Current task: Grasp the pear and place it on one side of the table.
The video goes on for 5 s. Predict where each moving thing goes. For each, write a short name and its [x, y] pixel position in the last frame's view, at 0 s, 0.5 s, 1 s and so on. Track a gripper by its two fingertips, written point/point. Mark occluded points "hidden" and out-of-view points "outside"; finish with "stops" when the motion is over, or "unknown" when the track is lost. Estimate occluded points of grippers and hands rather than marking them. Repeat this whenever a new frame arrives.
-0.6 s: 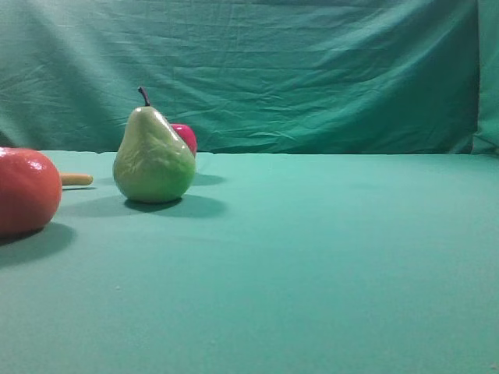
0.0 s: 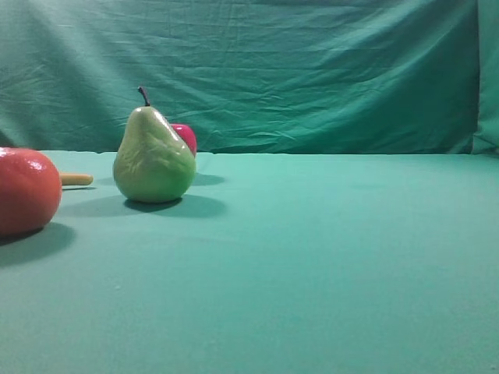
green pear: [154, 157] [154, 157] [154, 157] [154, 157] [154, 157] [154, 157] [155, 155] [196, 131] [367, 81] [465, 153] [473, 160]
black robot gripper: outside outside outside outside outside [190, 47]/[225, 45] [120, 140]/[197, 124] [174, 152]/[231, 133] [344, 96]/[404, 81] [439, 172]/[494, 154] [425, 169]/[497, 154]

